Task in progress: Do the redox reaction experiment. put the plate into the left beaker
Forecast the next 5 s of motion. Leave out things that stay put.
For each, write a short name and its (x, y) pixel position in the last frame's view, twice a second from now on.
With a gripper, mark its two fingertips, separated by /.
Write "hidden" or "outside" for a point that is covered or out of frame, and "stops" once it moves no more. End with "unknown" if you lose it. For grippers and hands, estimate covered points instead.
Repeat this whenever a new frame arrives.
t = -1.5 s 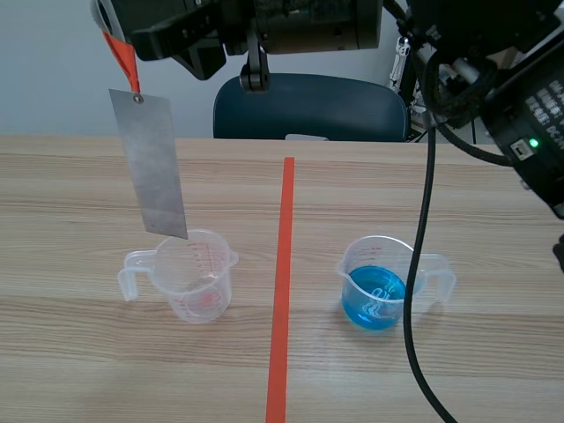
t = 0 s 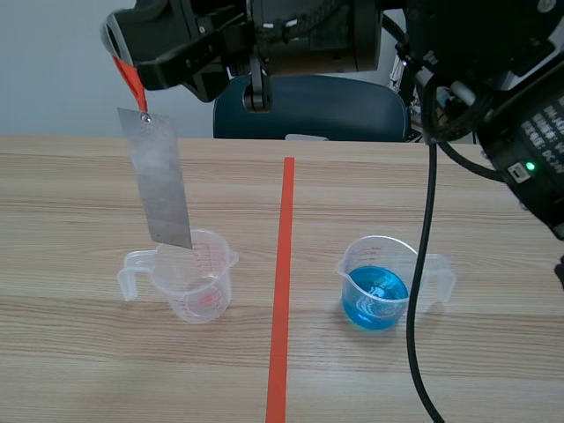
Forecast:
metal plate with orange ribbon: (159, 177) (163, 180) (167, 182) (172, 194) (177, 206) (186, 218) (193, 231) (189, 248) (195, 251) (189, 260) (192, 260)
robot's right gripper: (121, 34)/(123, 34) (128, 48)/(130, 47) (130, 46)/(132, 45) (153, 72)/(155, 71) (133, 89)/(135, 89) (142, 98)/(143, 97) (175, 128)/(177, 128) (163, 159)/(164, 158) (170, 160)/(171, 159) (163, 170)/(165, 169) (163, 176)/(166, 173)

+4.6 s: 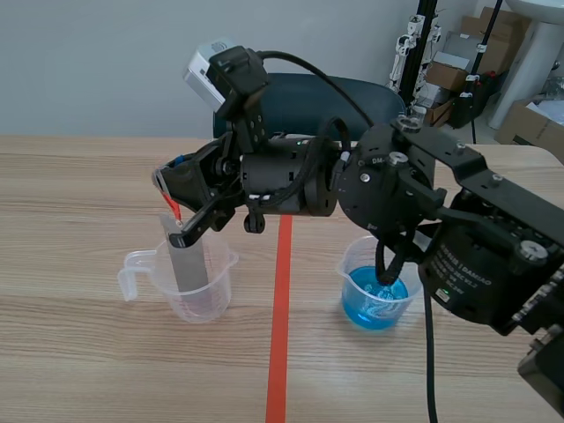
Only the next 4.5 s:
metal plate with orange ribbon: (188, 262) (193, 259) (199, 256) (204, 254) stops
robot's right gripper: (164, 176)/(166, 175) (151, 179)/(174, 163) (135, 182)/(205, 141) (131, 183)/(201, 140) stops

